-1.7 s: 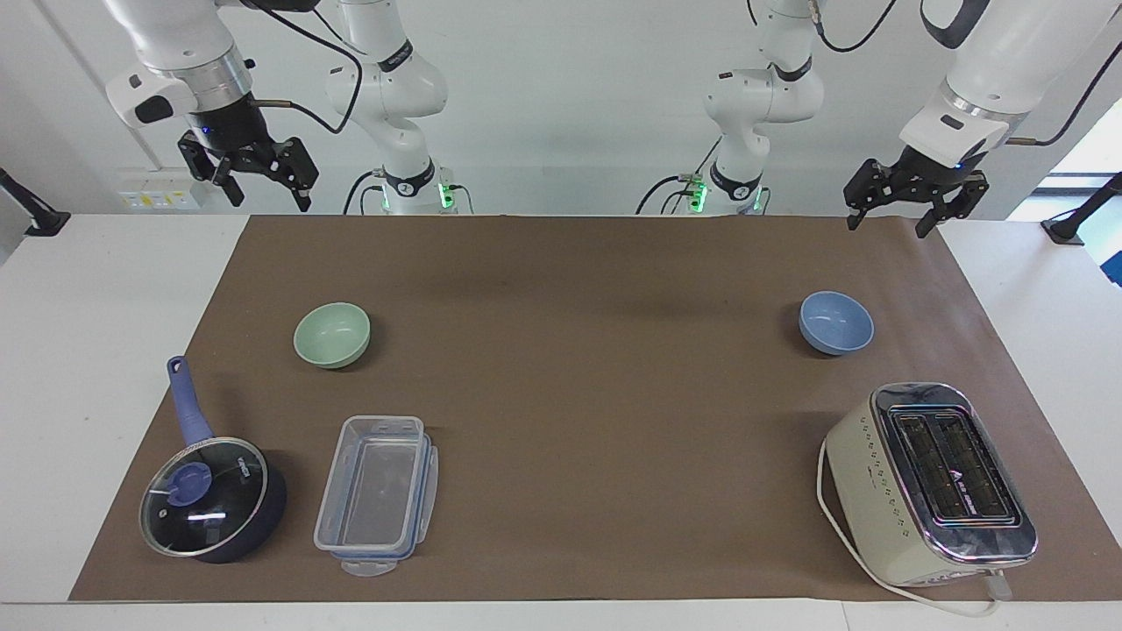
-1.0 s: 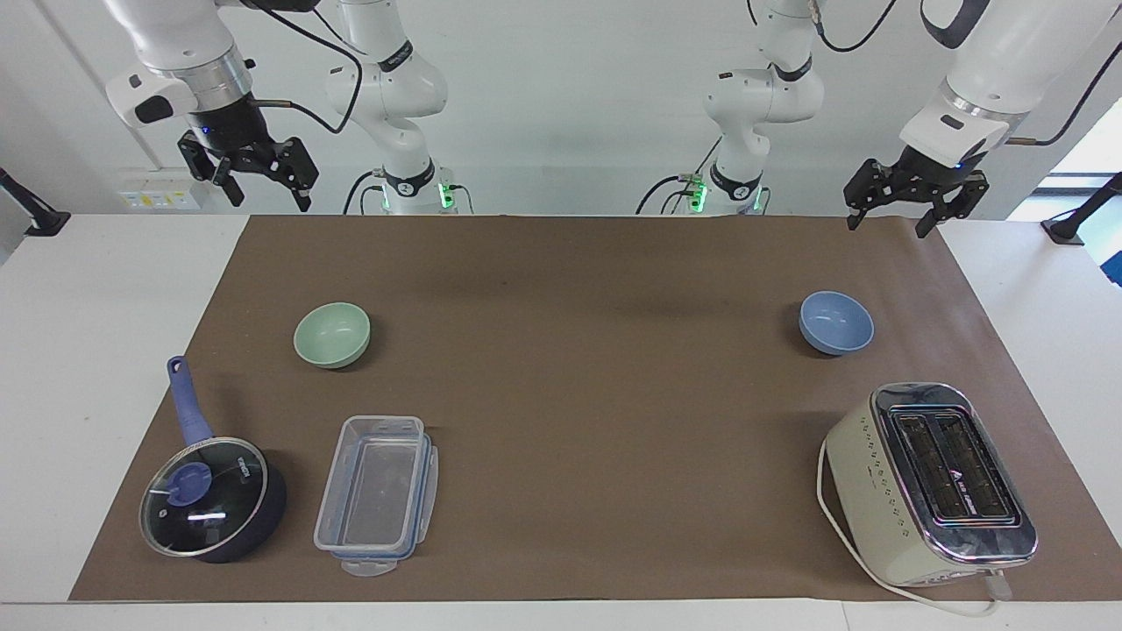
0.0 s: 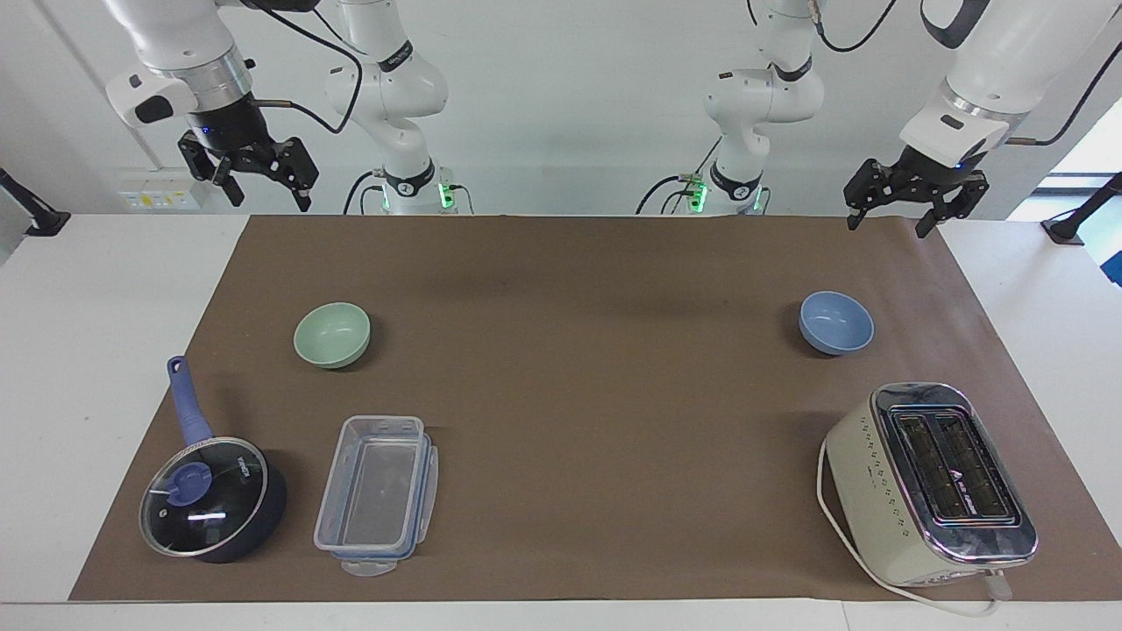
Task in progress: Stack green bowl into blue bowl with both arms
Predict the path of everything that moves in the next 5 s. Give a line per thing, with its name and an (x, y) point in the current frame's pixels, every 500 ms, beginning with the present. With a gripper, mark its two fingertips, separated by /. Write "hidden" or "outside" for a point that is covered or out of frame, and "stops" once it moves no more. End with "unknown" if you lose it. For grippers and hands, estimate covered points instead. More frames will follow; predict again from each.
robot's left gripper: (856, 225)/(920, 232) (856, 225)/(920, 232) (861, 226)/(924, 233) (878, 242)/(936, 251) (890, 263)/(944, 275) (889, 283)/(936, 297) (876, 302)/(918, 316) (862, 318)/(898, 330) (850, 323)/(878, 332) (851, 325)/(872, 332) (855, 329)/(866, 333)

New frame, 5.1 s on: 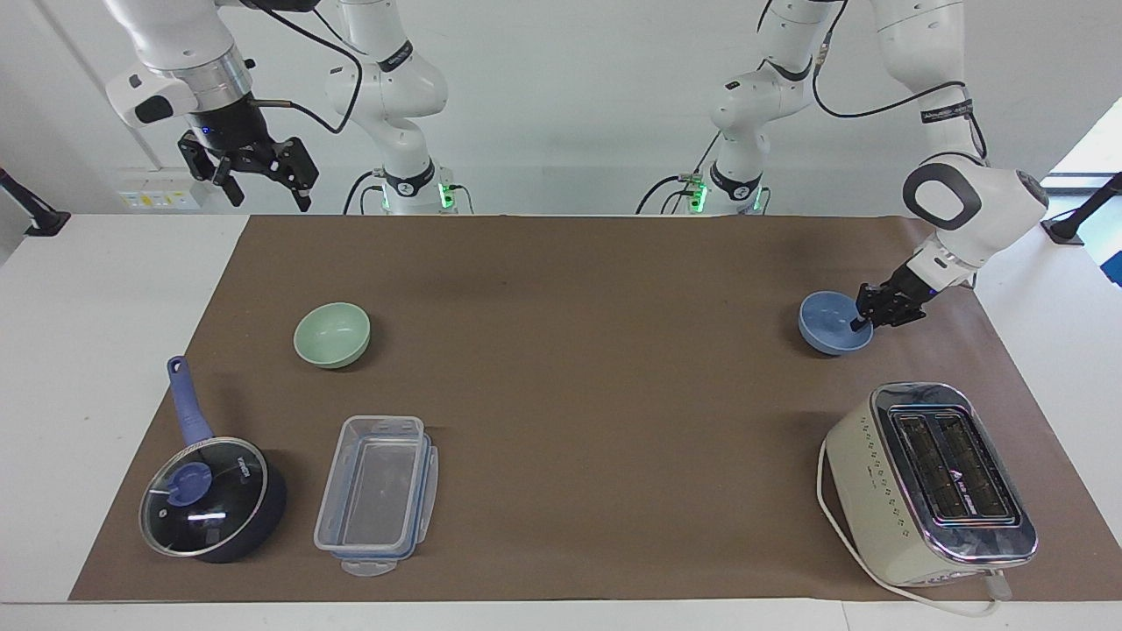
blue bowl: (836, 323) (827, 321) (786, 318) (695, 325) (612, 312) (586, 318) (580, 323) stops
robot's left gripper: (856, 330)/(866, 333) (853, 335)/(855, 336) (816, 335)/(818, 336) (723, 339)/(725, 340) (638, 324)/(640, 325) (612, 329)/(615, 330) (608, 334)/(610, 334) (599, 332)/(622, 336) (645, 322)/(691, 326) (740, 303)/(793, 310) (825, 257)/(890, 265)
robot's right gripper: (241, 201)/(304, 206) (241, 201)/(304, 206) (241, 201)/(304, 206) (241, 201)/(304, 206) (241, 201)/(304, 206) (241, 201)/(304, 206) (241, 201)/(304, 206) (240, 201)/(303, 207) (239, 206)/(302, 211) (242, 214)/(305, 219) (247, 246)/(307, 249)

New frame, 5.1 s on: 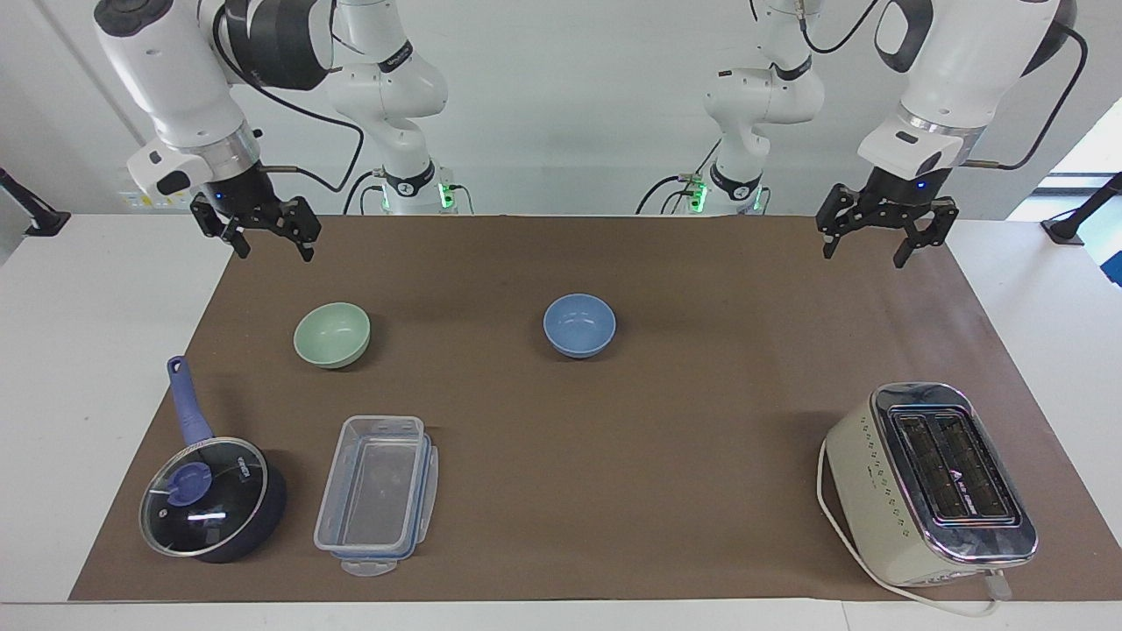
green bowl: (331, 335) (331, 335) (331, 335) (331, 335) (331, 334) (327, 323) (348, 312) (429, 306) (501, 298) (548, 299) (577, 307)
robot's right gripper: (248, 254)/(307, 257) (260, 307)/(313, 308) (268, 329)/(317, 329) (271, 334)/(318, 332) (289, 337)/(310, 337) (297, 333)/(299, 333) (299, 314)/(301, 313) (391, 313)/(394, 312) (461, 299)/(463, 299) (512, 299)/(515, 299) (544, 310)/(546, 310)

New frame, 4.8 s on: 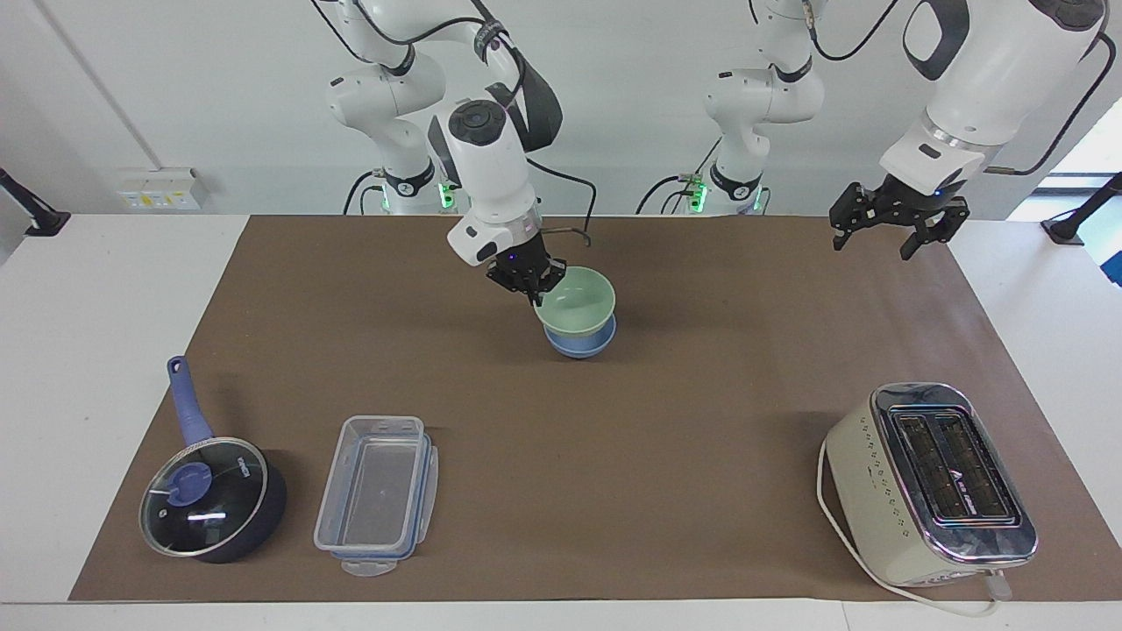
robot's right gripper: (537, 303)/(540, 303) (547, 312)/(549, 312) (546, 315)/(549, 315) (549, 316)/(551, 316) (549, 317)/(551, 317) (549, 320)/(551, 320) (549, 322)/(551, 322) (532, 321)/(559, 320) (458, 309)/(510, 311) (350, 264)/(406, 268) (275, 249)/(331, 253)

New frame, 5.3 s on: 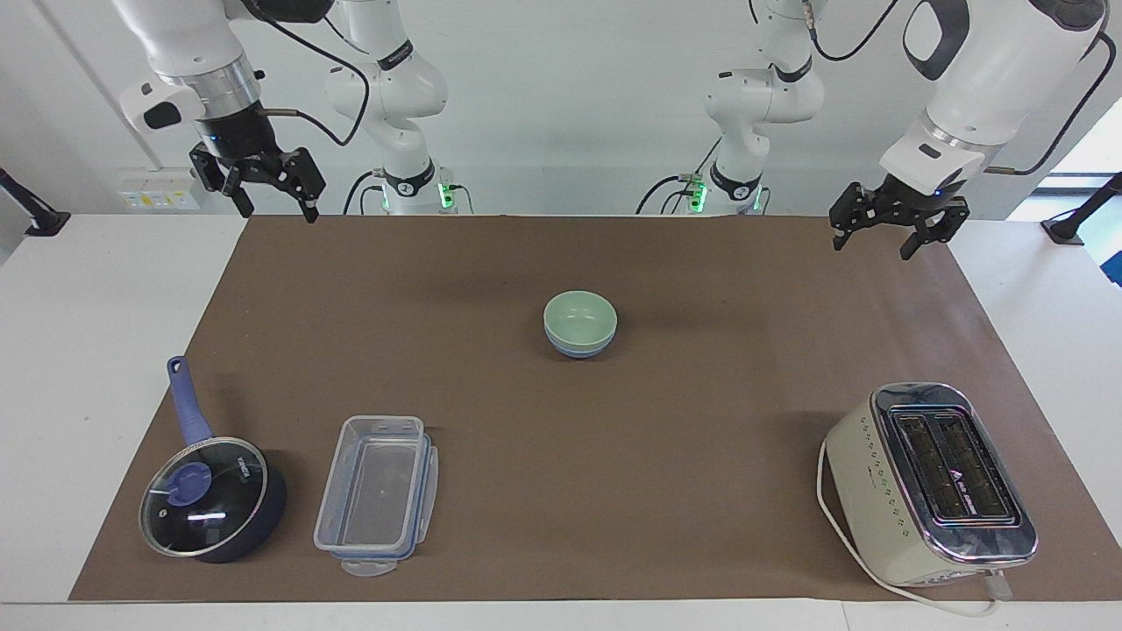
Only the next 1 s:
robot's right gripper: (252, 214)/(312, 219) (246, 191)/(309, 194) (247, 194)/(311, 195)

